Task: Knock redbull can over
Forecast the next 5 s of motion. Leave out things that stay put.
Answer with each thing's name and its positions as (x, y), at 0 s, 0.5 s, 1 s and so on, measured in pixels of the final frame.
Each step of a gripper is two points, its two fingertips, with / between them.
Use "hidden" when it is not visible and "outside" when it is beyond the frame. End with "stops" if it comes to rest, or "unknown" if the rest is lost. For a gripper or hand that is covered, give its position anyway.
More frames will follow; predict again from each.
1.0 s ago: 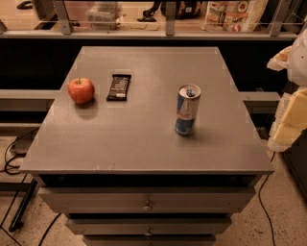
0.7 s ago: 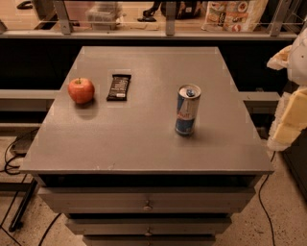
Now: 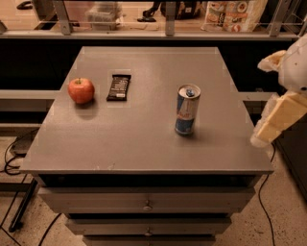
blue and silver Red Bull can: (188, 110) (188, 110) (188, 110) (188, 110) (188, 110) (187, 107) (183, 100) (182, 95) (185, 96) (191, 100) (192, 109)
robot gripper: (257, 142)/(260, 66) (234, 137)/(242, 70) (222, 136)/(231, 73) (212, 136)/(221, 76) (194, 134)/(202, 83) (177, 124)/(183, 92) (171, 110)/(176, 92) (172, 106)/(176, 89) (179, 109)/(181, 90) (186, 114)/(188, 95) (189, 124)/(188, 89)

